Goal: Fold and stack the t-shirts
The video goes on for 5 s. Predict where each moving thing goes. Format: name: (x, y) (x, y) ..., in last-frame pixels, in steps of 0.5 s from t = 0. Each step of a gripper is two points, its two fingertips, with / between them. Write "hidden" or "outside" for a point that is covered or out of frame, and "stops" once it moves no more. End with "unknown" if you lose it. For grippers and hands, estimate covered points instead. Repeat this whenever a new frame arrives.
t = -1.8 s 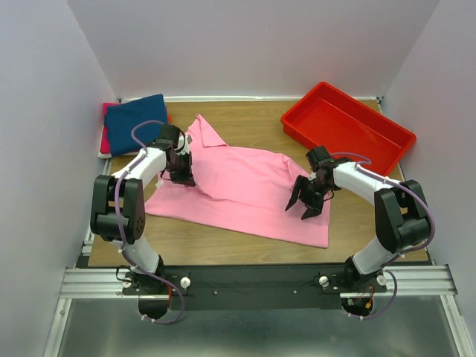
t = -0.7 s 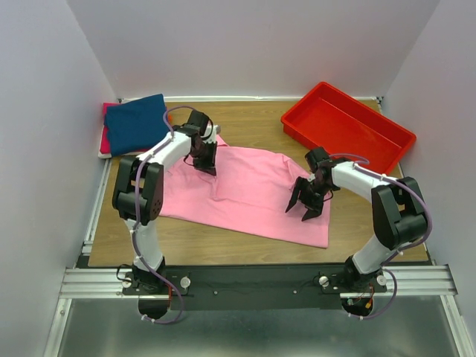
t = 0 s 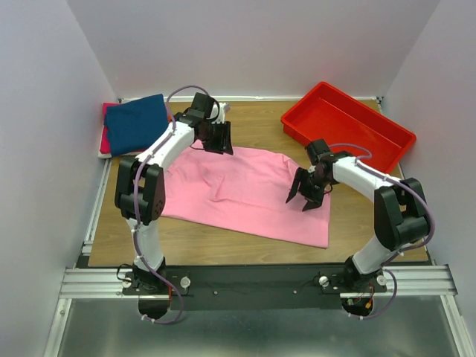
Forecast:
robot's left gripper: (223, 153)/(232, 153) (186, 174)/(195, 173) (184, 157)/(192, 155) (190, 146)/(197, 143) (198, 137)/(206, 135) (200, 146)/(208, 144) (201, 146)/(208, 145) (208, 144)/(209, 144) (208, 144)/(208, 144) (199, 140)/(199, 140) (188, 158)/(188, 158)
robot's right gripper: (288, 202)/(302, 209) (294, 187)/(309, 193) (288, 180)/(300, 183) (287, 189)/(294, 190) (292, 188)/(292, 188) (293, 183)/(293, 183) (294, 184)/(294, 184) (294, 185)/(294, 185) (300, 185)/(300, 185) (314, 188)/(314, 188) (325, 190)/(325, 190)

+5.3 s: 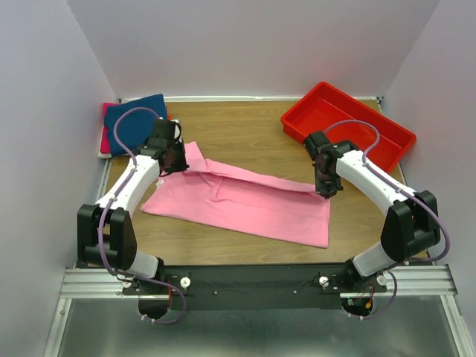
pink t-shirt: (240, 202) (240, 205) (241, 207) (241, 207) (253, 203) (257, 203) stops
robot's left gripper: (185, 168)/(185, 168) (185, 184)/(185, 184) (183, 186)/(191, 184) (182, 188)/(190, 187) (190, 170)/(198, 169) (185, 168)/(193, 167) (183, 163)/(191, 162) (189, 164)/(189, 164) (188, 164)/(188, 164) (186, 167)/(186, 167) (181, 181)/(181, 181)
robot's right gripper: (327, 197)/(327, 197) (332, 211)/(332, 211) (316, 204)/(334, 206) (314, 214)/(325, 217) (328, 209)/(338, 214) (334, 206)/(344, 210) (319, 191)/(331, 194) (289, 183)/(302, 185) (276, 181)/(290, 182) (250, 180)/(263, 180) (236, 187)/(248, 186)

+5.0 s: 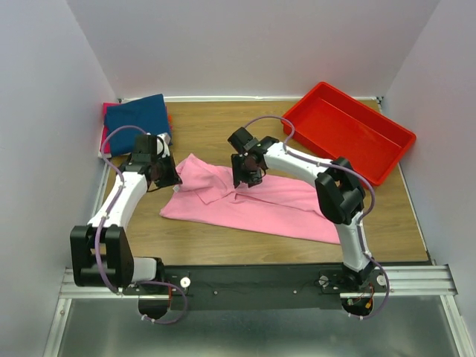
pink t-shirt: (257, 202) (259, 199) (266, 190) (269, 186) stops
robot's left gripper: (181, 181)/(181, 181) (180, 193)/(180, 193) (189, 185)/(189, 185) (192, 167)/(192, 167) (192, 166)/(192, 166) (193, 167)/(193, 167) (193, 165)/(193, 165) (193, 165)/(193, 165) (193, 165)/(193, 165) (191, 168)/(191, 168) (191, 184)/(191, 184)
robot's right gripper: (236, 187)/(248, 186) (244, 183)/(256, 182) (255, 171)/(267, 172) (244, 168)/(254, 167) (222, 177)/(230, 176) (220, 182)/(228, 181) (218, 185)/(226, 183) (224, 184)/(225, 183) (225, 181)/(225, 181) (232, 182)/(232, 182) (239, 191)/(239, 191)

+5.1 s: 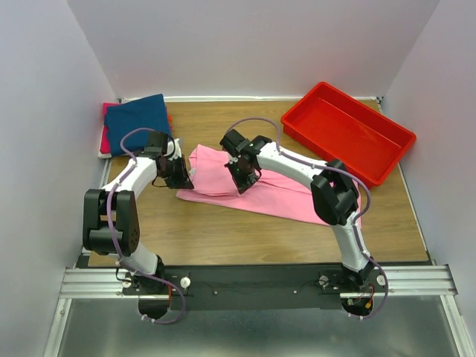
pink t-shirt: (269, 187) (269, 187) (269, 187) (271, 186) (269, 185) (262, 184) (262, 184) (255, 181) (245, 176) (239, 174) (239, 174)
robot's left gripper: (193, 187)/(193, 187) (181, 185)/(188, 183) (204, 168)/(211, 167) (217, 178)/(223, 177) (220, 152)/(225, 152) (218, 141)/(224, 140) (220, 150)/(225, 149) (223, 148)/(228, 147) (220, 136)/(225, 136) (219, 128)/(225, 128) (205, 186)/(213, 186)
robot's right gripper: (241, 193)/(241, 193) (238, 196)/(247, 192) (251, 181)/(266, 177) (286, 186)/(300, 185) (277, 198)/(290, 200) (265, 187)/(279, 188) (284, 211)/(296, 211) (276, 220)/(287, 220) (245, 220)/(256, 220) (235, 212)/(249, 212) (264, 232)/(279, 231)

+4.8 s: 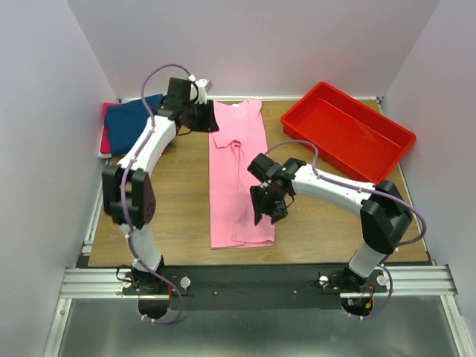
robot's left gripper: (211, 129)/(219, 129) (202, 214)/(209, 214) (201, 226)/(209, 226) (206, 239)/(215, 238) (210, 243)/(219, 242) (215, 247)/(223, 246) (216, 248)/(224, 247) (216, 248)/(224, 247) (217, 248)/(223, 247) (221, 252)/(221, 252) (222, 253)/(222, 253)
robot's right gripper: (256, 224)/(271, 223) (267, 236)/(281, 235) (270, 238)/(276, 237) (276, 242)/(278, 242) (269, 239)/(277, 238) (266, 238)/(275, 237) (265, 238)/(273, 238) (271, 242)/(273, 242) (276, 243)/(276, 243) (280, 245)/(280, 245) (284, 246)/(286, 246)

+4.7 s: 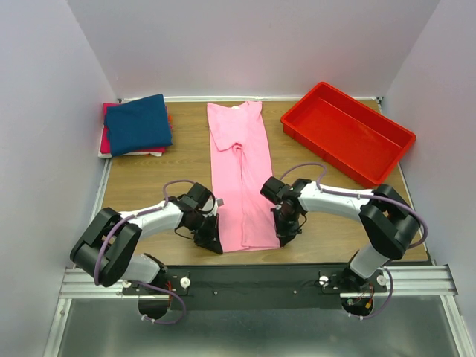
pink t-shirt: (242, 178) (243, 178) (243, 178) (243, 178) (243, 178) (243, 177) (241, 173) (240, 162) (239, 154) (239, 149) (239, 149)
robot's left gripper: (222, 252)/(222, 252) (222, 253)/(222, 253) (222, 253)/(222, 253) (222, 252)/(222, 252) (219, 250)/(219, 250) (219, 250)/(219, 250) (219, 238)/(219, 238) (219, 209)/(219, 209) (216, 179)/(216, 179) (214, 161)/(214, 161) (207, 152)/(216, 151)
robot's right gripper: (281, 244)/(281, 244) (283, 247)/(291, 247) (276, 238)/(288, 238) (280, 243)/(283, 243) (283, 247)/(283, 247) (281, 244)/(281, 244) (276, 233)/(276, 233) (271, 207)/(271, 207) (267, 170)/(267, 170) (269, 152)/(269, 152) (264, 147)/(272, 147)

